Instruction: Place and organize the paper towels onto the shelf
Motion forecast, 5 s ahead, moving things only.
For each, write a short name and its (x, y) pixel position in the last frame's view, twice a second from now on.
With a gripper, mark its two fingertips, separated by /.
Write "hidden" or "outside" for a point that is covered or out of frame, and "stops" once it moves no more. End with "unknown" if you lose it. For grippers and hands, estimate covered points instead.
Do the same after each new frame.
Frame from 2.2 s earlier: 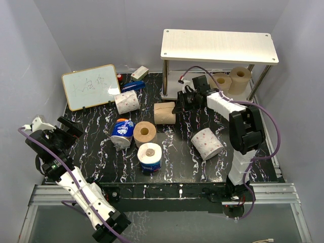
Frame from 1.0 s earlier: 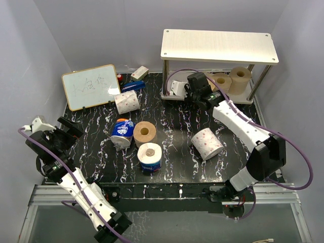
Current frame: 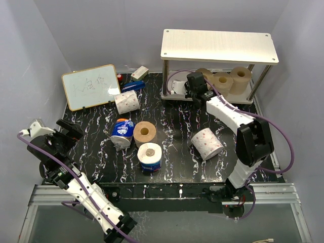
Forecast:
brown paper roll: (145, 135) (145, 135) (145, 135) (145, 135) (145, 133) (145, 131) (150, 123) (163, 112) (175, 102) (186, 93) (187, 88)
robot's right gripper: (202, 86)/(202, 85) (204, 85)/(205, 79) (192, 99)/(196, 79) (160, 124)/(168, 110) (143, 122)/(152, 113) (145, 123)/(149, 119) (151, 119)/(152, 118) (183, 93)/(185, 94) (184, 99)/(185, 101) (201, 94)/(202, 96) (199, 88)/(200, 90)

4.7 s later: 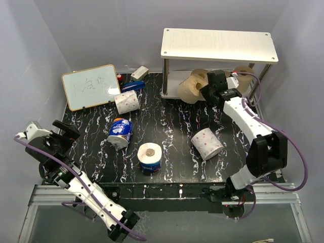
brown paper roll: (191, 90) (184, 87) (179, 87) (179, 87) (179, 87) (178, 87) (178, 86) (178, 85) stops
robot's right gripper: (202, 91)/(204, 93) (194, 87)/(196, 90) (189, 73)/(196, 83) (184, 75)/(197, 86) (185, 98)/(204, 95) (178, 100)/(196, 93) (176, 96)/(193, 90) (175, 90)/(191, 84) (176, 90)/(191, 85) (171, 88)/(189, 79) (201, 125)/(217, 113)

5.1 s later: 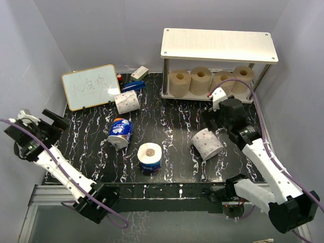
white roll in blue wrapper: (150, 157) (150, 157) (150, 157) (150, 157) (150, 157) (150, 158) (151, 159) (156, 137) (163, 98) (178, 53) (183, 21)
robot's left gripper: (57, 135)/(69, 120) (64, 112)/(82, 110) (115, 117)/(128, 125) (138, 135)/(148, 141) (143, 144)/(150, 148) (144, 148)/(150, 151) (146, 151)/(149, 152) (148, 128)/(152, 129) (151, 97)/(156, 95) (168, 56)/(171, 51) (167, 25)/(170, 21)
robot's right gripper: (207, 120)/(226, 110) (226, 122)/(245, 122) (231, 122)/(250, 123) (237, 120)/(257, 123) stops

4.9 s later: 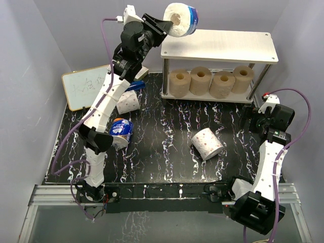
white roll in blue wrapper: (181, 20) (193, 30) (201, 37) (199, 53) (171, 134) (142, 198) (137, 205) stops
robot's left gripper: (167, 26)/(170, 22) (182, 37)/(185, 33) (187, 39)/(190, 36) (183, 38)/(197, 27) (180, 34)/(196, 25) (124, 52)/(147, 58) (129, 130)/(137, 146) (113, 120)/(124, 128) (119, 106)/(127, 114) (122, 118)/(126, 125) (123, 133)/(124, 134)

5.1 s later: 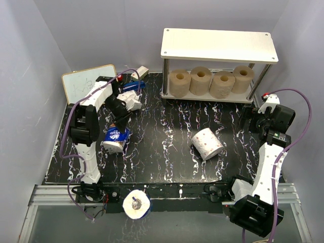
blue wrapped roll with orange trim: (116, 138) (123, 94) (140, 68) (162, 51) (181, 38) (180, 43) stops
robot's left gripper: (123, 132)/(124, 133) (127, 86)/(130, 89) (135, 48)/(140, 52) (167, 33)/(172, 38) (186, 35)/(190, 41) (180, 17)/(196, 34) (53, 37)/(80, 40) (99, 102)/(113, 100) (96, 110)/(111, 102) (86, 126)/(104, 121) (90, 129)/(108, 127)
robot's right gripper: (238, 120)/(258, 123) (238, 121)/(258, 123) (238, 121)/(258, 123) (238, 121)/(258, 123) (239, 121)/(259, 124) (239, 121)/(259, 123) (239, 121)/(259, 123) (239, 121)/(259, 123) (233, 123)/(252, 122) (202, 141)/(210, 127) (198, 137)/(202, 127)

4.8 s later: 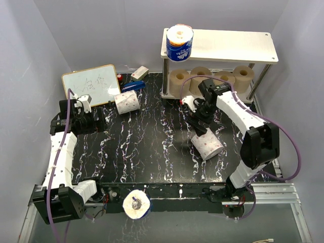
white floral paper roll: (207, 144) (210, 143) (212, 131) (224, 105) (267, 61) (274, 34) (274, 31) (269, 35) (265, 38) stops
robot's left gripper: (90, 129)/(107, 127) (91, 131)/(109, 129) (93, 131)/(109, 129) (96, 133)/(112, 131) (98, 135)/(114, 133) (97, 132)/(113, 131) (95, 132)/(111, 130) (93, 132)/(109, 130) (91, 129)/(107, 126) (97, 95)/(108, 89) (142, 63)/(155, 65)
robot's right gripper: (198, 136)/(204, 122) (199, 139)/(201, 135) (200, 124)/(201, 123) (210, 96)/(212, 94) (257, 50)/(260, 48) (262, 23)/(265, 22) (268, 21)/(270, 20) (255, 24)/(262, 21) (239, 31)/(260, 18) (215, 115)/(230, 97) (212, 149)/(226, 137)

